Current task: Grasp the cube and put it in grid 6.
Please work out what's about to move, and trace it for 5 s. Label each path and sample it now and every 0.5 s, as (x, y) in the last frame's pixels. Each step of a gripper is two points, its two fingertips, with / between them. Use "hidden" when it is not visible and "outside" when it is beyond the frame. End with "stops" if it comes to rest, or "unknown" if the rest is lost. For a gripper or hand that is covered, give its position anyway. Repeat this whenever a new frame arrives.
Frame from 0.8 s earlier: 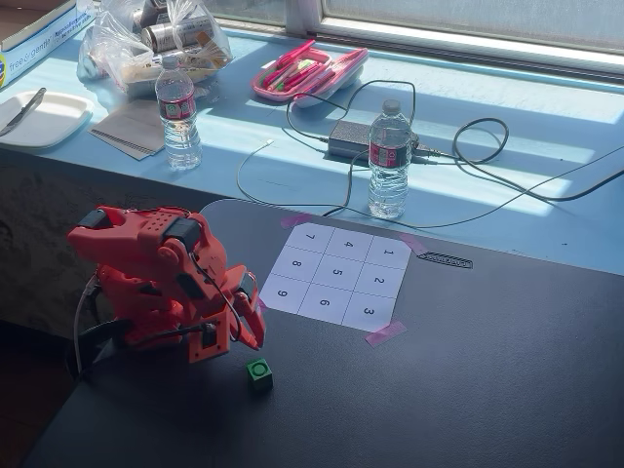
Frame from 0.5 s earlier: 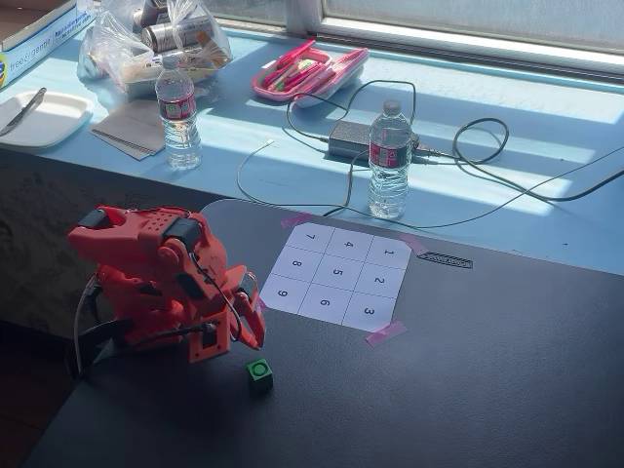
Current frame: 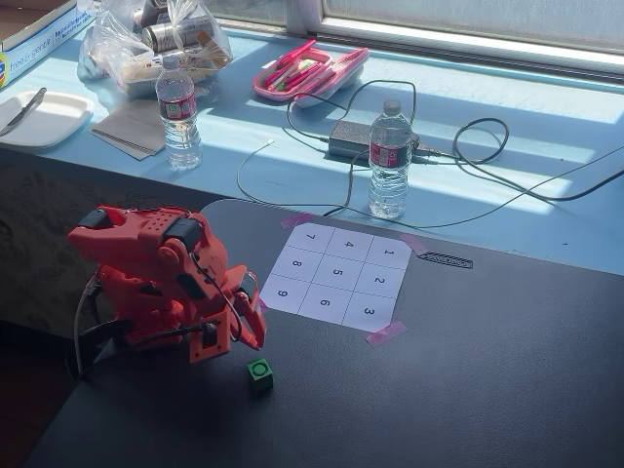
green cube: (259, 374) (259, 374) (259, 374) (259, 374) (259, 374) (259, 374) (259, 374) (257, 365) (255, 362) (253, 361) (268, 349)
gripper: (254, 348)/(255, 348) (254, 348)/(255, 348) (253, 350)/(254, 350) (249, 350)/(261, 350) (250, 351)/(280, 363) (247, 367)/(269, 389) (253, 363)/(276, 382) (243, 374)/(245, 376) (245, 372)/(254, 378) (247, 366)/(258, 370) (257, 360)/(268, 364)

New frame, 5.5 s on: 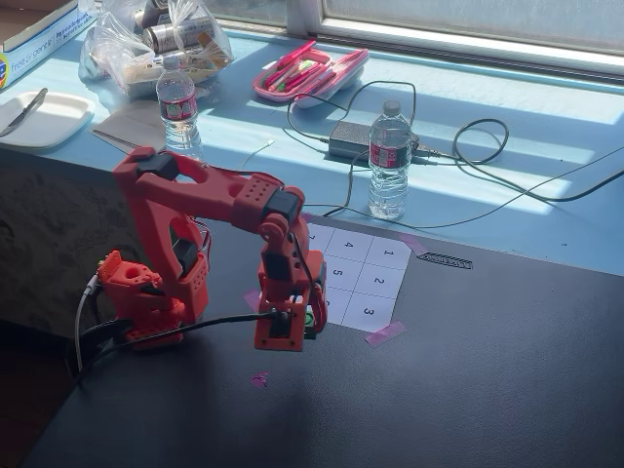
green cube: (307, 323) hidden hidden (326, 293) stops
gripper: (298, 331)/(310, 333) (304, 296)/(316, 295) (306, 304)/(317, 304) (317, 303)/(328, 302) (310, 294)/(344, 288) (326, 275)/(337, 272) (299, 303)/(299, 302) (279, 333)/(279, 333) (269, 343)/(270, 343) (264, 346)/(264, 346) (262, 346)/(263, 346)

